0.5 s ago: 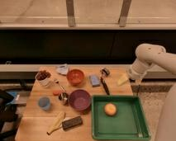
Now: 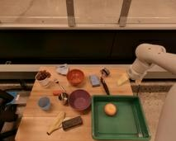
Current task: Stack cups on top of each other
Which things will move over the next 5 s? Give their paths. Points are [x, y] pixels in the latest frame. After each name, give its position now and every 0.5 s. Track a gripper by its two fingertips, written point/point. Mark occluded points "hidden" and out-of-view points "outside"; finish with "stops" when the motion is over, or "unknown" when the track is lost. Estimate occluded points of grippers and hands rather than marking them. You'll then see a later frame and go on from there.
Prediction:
robot's right gripper: [120, 86]/[137, 84] [120, 86]/[137, 84] [120, 86]/[137, 84] [118, 85]/[134, 82] [107, 83]/[122, 79] [84, 88]/[98, 79] [78, 89]/[91, 79] [75, 91]/[88, 80] [62, 95]/[73, 82] [60, 99]/[70, 86] [60, 98]/[70, 86]

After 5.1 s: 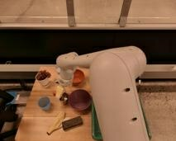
shiny metal cup: [64, 99] [64, 99] [64, 99] [63, 99] [64, 99] [60, 98] [50, 97] [42, 99] [39, 101] [42, 99] [44, 99]
robot's right gripper: [59, 98]/[70, 87] [60, 97]/[71, 86] [62, 97]/[73, 87] [65, 99]/[74, 90] [67, 97]/[70, 95] [65, 93]/[66, 92] [56, 90]/[57, 89] [43, 97]/[44, 96] [41, 96]/[42, 95] [46, 94]/[47, 93] [46, 97]/[50, 91]

